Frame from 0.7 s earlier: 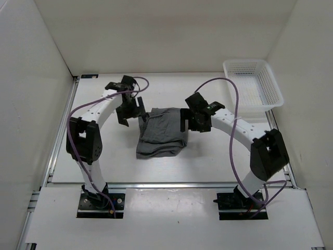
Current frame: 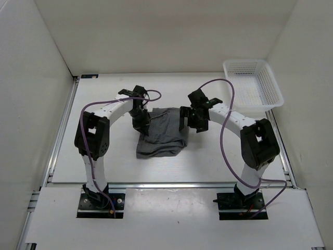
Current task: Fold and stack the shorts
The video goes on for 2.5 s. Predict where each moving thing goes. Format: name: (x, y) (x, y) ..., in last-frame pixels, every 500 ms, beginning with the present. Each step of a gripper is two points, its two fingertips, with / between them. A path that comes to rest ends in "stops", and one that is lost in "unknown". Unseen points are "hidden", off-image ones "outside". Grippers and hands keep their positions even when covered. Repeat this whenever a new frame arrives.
gray shorts: (162, 133) (162, 132) (157, 138) stops
robot's left gripper: (148, 135)/(148, 135) (147, 128)/(147, 128) (135, 144)/(139, 143) (146, 122)/(146, 122) (146, 123)/(152, 121) unknown
robot's right gripper: (180, 130)/(196, 131) (178, 129)/(193, 132) (181, 128)/(196, 129) (189, 123)/(189, 123) (195, 125)/(213, 126) unknown

